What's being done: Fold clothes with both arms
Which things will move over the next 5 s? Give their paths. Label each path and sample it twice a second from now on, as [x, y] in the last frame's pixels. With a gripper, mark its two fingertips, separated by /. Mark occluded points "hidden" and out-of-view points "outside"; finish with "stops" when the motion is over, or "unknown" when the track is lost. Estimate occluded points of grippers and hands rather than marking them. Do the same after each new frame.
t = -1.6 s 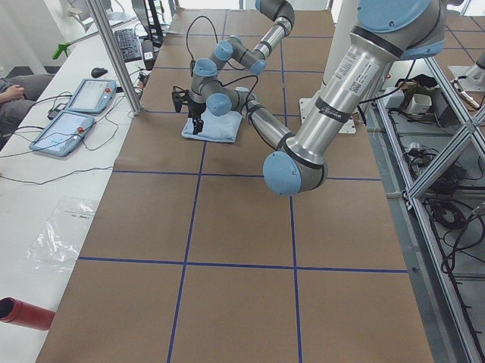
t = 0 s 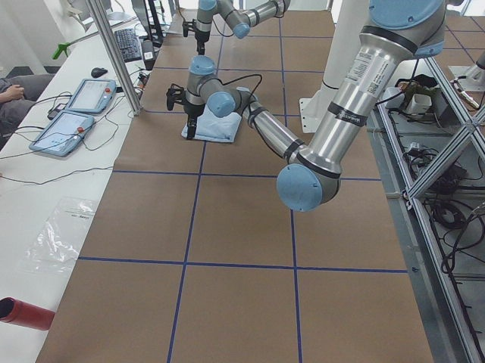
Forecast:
robot's left gripper: [189, 140]/[190, 124] [176, 174]/[184, 156] [182, 219]/[196, 199] [185, 233]/[197, 211] [200, 262]/[209, 237] [213, 272]/[221, 246] [218, 269]/[225, 243] [222, 273]/[228, 246] stops
robot's right gripper: [201, 62]/[200, 52] [214, 32]/[211, 24] [230, 14]/[226, 7] [235, 11]/[231, 4] [237, 8]/[235, 2] [241, 8]/[241, 2] [242, 6]/[243, 2] [241, 5]/[242, 1] [243, 2]/outside stops

